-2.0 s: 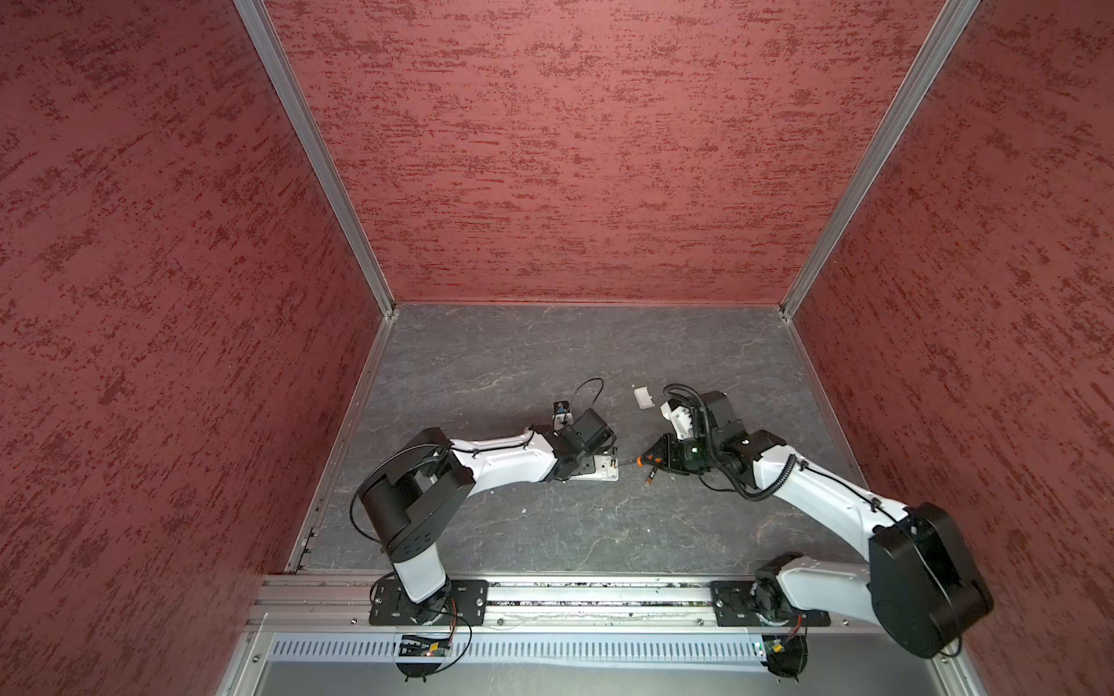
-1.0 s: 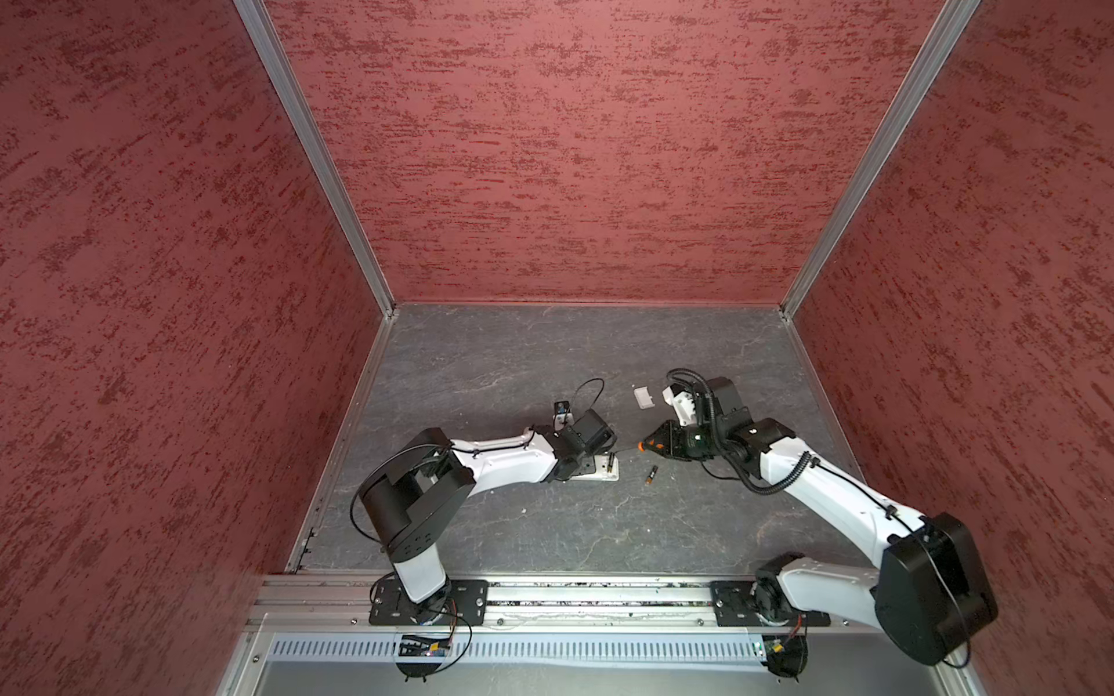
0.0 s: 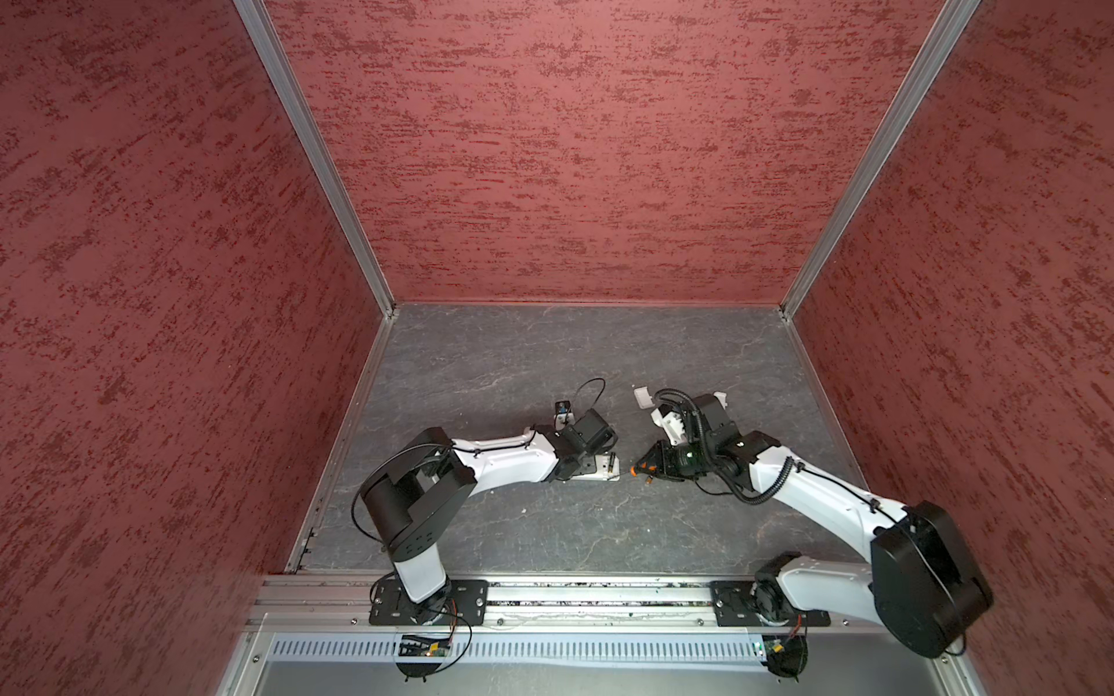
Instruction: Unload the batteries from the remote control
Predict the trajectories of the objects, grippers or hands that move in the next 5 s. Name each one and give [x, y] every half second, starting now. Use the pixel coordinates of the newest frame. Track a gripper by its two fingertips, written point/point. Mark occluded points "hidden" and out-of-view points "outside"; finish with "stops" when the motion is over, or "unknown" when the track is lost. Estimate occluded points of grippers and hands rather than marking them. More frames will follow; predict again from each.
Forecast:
orange and black screwdriver: [646, 470] [646, 467] [646, 463] [646, 464] [646, 464] [646, 457] [646, 447] [668, 420] [681, 406] [681, 423] [681, 425]
small dark battery: [611, 463] [611, 463] [611, 463] [611, 463] [611, 463] [616, 453] [625, 437] [638, 428] stops
robot's left gripper: [562, 462]/[587, 460] [562, 462]/[587, 459] [562, 462]/[587, 459] [563, 462]/[587, 460] [563, 462]/[587, 460] [563, 462]/[587, 460] [563, 462]/[587, 459] [562, 454]/[592, 452] [549, 428]/[580, 424] [534, 422]/[566, 417] [527, 431]/[558, 424]
robot's right gripper: [636, 467]/[642, 468] [637, 467]/[642, 468] [639, 463]/[645, 464] [639, 459]/[645, 460] [639, 462]/[645, 464] [642, 456]/[648, 458] [641, 446]/[646, 447] [662, 412]/[666, 415] [679, 398]/[681, 403] [676, 416]/[678, 421] [675, 420]/[678, 424]

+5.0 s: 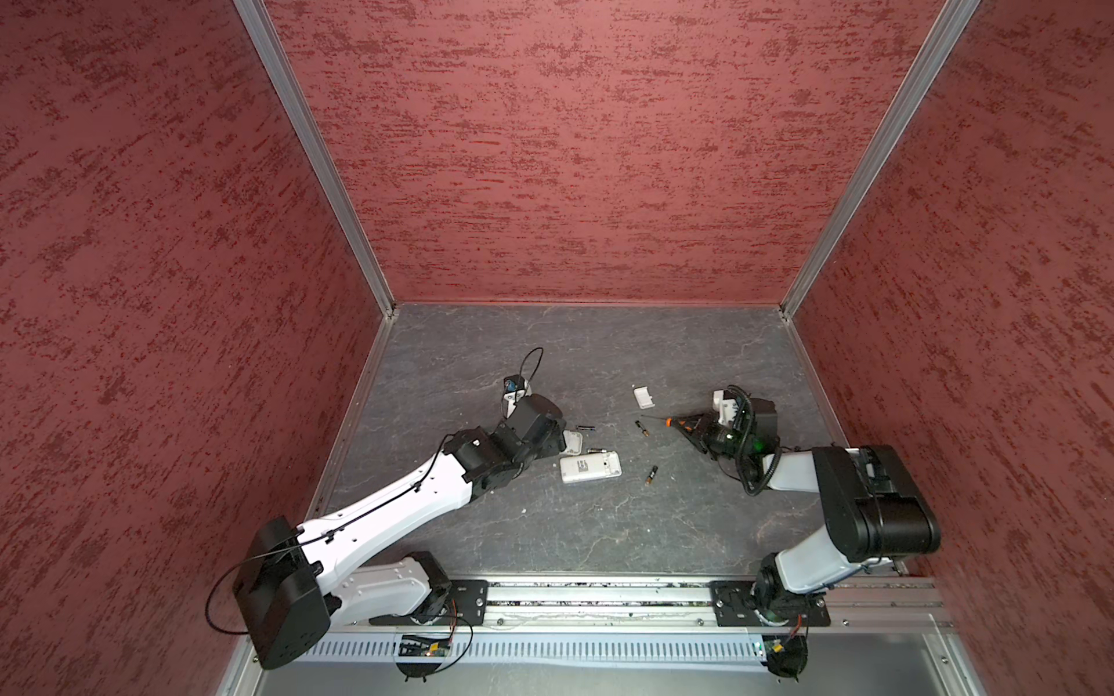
orange and black screwdriver: [681, 425] [682, 430] [690, 439] [698, 445] hidden hidden hidden [691, 494] stops
robot's left gripper: [527, 431]/[558, 424] [521, 434]/[552, 427] [513, 438]/[543, 430] [505, 441]/[535, 431] [504, 439]/[534, 429] [502, 440]/[532, 429] [504, 432]/[533, 422] [501, 432]/[531, 422] [466, 423]/[509, 407] [413, 415]/[458, 399] [409, 407]/[451, 394]
robot's right gripper: [675, 420]/[678, 424] [676, 429]/[681, 436] [678, 429]/[688, 442] [693, 439]/[707, 456] [689, 445]/[710, 468] [683, 459]/[714, 479] [685, 484]/[721, 499] [681, 474]/[717, 489] [677, 419]/[716, 432] [703, 395]/[746, 410] [719, 374]/[764, 391]

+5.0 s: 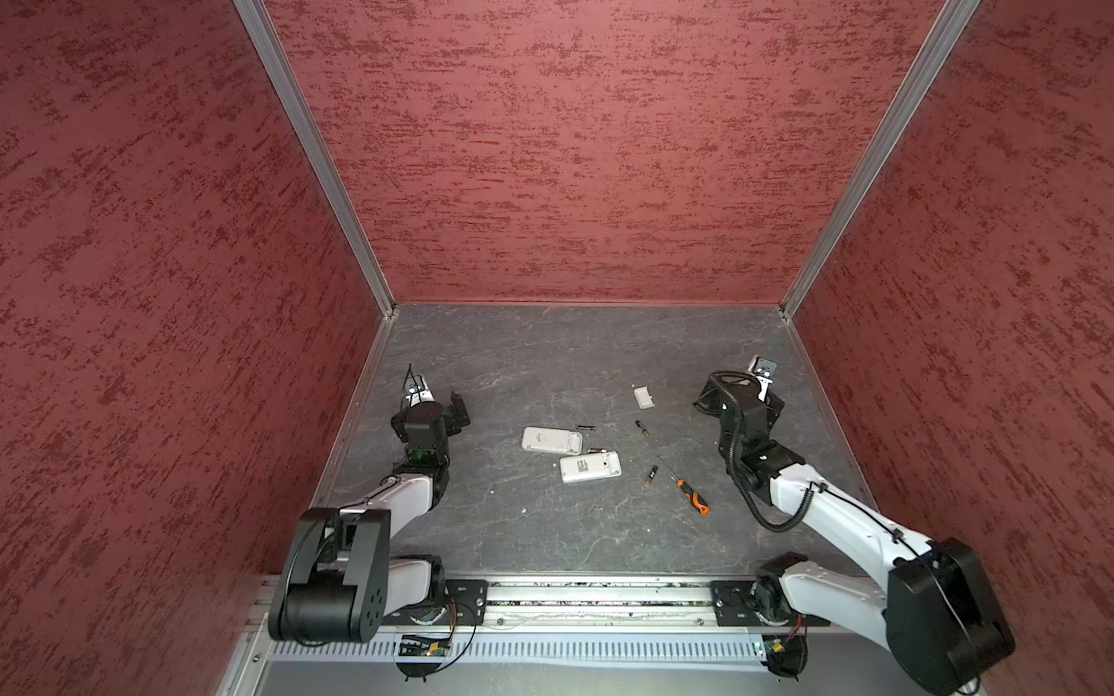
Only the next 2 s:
robot's left gripper: [409, 407]/[451, 394] [427, 394]/[468, 388] stops
robot's right gripper: [719, 374]/[764, 391] [746, 383]/[791, 400] [754, 387]/[797, 405] [753, 387]/[796, 403] [736, 386]/[779, 396]

